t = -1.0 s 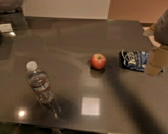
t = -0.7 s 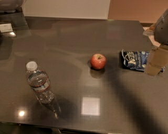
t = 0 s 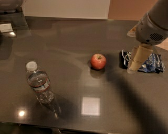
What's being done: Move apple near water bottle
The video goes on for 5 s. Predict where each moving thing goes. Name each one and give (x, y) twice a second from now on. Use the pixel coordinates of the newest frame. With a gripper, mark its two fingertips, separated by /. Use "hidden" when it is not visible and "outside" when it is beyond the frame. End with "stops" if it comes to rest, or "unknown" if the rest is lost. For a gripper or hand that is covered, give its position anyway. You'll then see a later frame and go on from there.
red apple: (98, 62) (98, 62) (98, 62) (98, 62) (98, 62) (97, 62) (93, 64) (86, 72) (78, 81) (72, 85) (68, 88)
robot gripper: (131, 72)/(128, 35) (117, 73)/(115, 38) (107, 74)/(104, 43) (103, 74)/(100, 47) (99, 71)/(97, 52) (98, 69)/(95, 56) (96, 72)/(92, 57) (90, 81)/(83, 63) (83, 91)/(75, 71) (77, 95)/(69, 75) (73, 98)/(65, 78)

